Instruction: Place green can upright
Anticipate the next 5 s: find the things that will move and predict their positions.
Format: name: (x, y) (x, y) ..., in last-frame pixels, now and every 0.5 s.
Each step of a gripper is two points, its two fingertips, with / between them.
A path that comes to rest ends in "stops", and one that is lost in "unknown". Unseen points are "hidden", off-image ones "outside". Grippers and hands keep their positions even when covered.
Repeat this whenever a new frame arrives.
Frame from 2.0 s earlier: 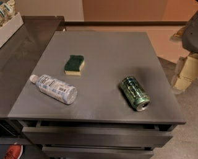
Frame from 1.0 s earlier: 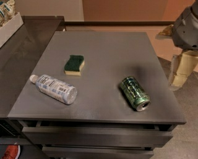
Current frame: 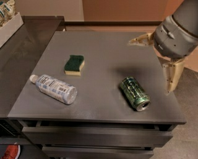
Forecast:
robot gripper: (128, 44)/(167, 94) (119, 50)/(166, 92) (113, 57)/(167, 88) (112, 59)/(166, 87) (111, 61)/(164, 86) (111, 63)/(165, 86) (109, 70)/(167, 85) (109, 76)/(168, 87) (111, 82)/(169, 88) (112, 88)/(170, 91) (114, 92)/(170, 93)

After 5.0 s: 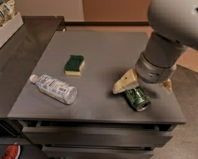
green soda can: (135, 93) (135, 93) (135, 93) (134, 93) (134, 93) (132, 88) (131, 82) (128, 75) (126, 70) (123, 65) (122, 62)
robot gripper: (114, 92)/(170, 93) (113, 94)/(167, 93) (112, 98)/(165, 93) (118, 100)/(157, 95) (125, 102)/(148, 97) (121, 95)/(145, 93) (118, 87)/(141, 90) (113, 78)/(134, 88) (111, 68)/(128, 84) (109, 60)/(122, 79) (108, 55)/(118, 76)

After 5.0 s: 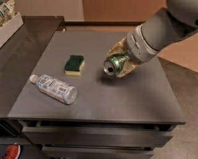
green soda can: (122, 62) (122, 61) (122, 59) (122, 56) (123, 51) (122, 52) (118, 55) (119, 53) stops
robot gripper: (108, 55)/(118, 76) (108, 54)/(118, 75) (110, 50)/(117, 71) (112, 46)/(116, 66) (114, 40)/(115, 59) (114, 40)/(113, 57) (114, 43)/(109, 59) (118, 41)/(110, 55) (120, 41)/(111, 53) (122, 41)/(112, 52) (124, 42)/(113, 51)

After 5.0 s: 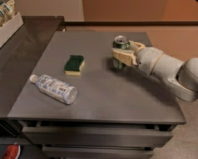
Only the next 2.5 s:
green soda can: (121, 52) (118, 54) (116, 56) (114, 57) (113, 58) (113, 61)
robot gripper: (124, 42)/(113, 51) (122, 43)/(111, 53) (119, 45)/(109, 55) (118, 47)/(108, 56) (117, 48)/(106, 57) (125, 45)/(102, 64)

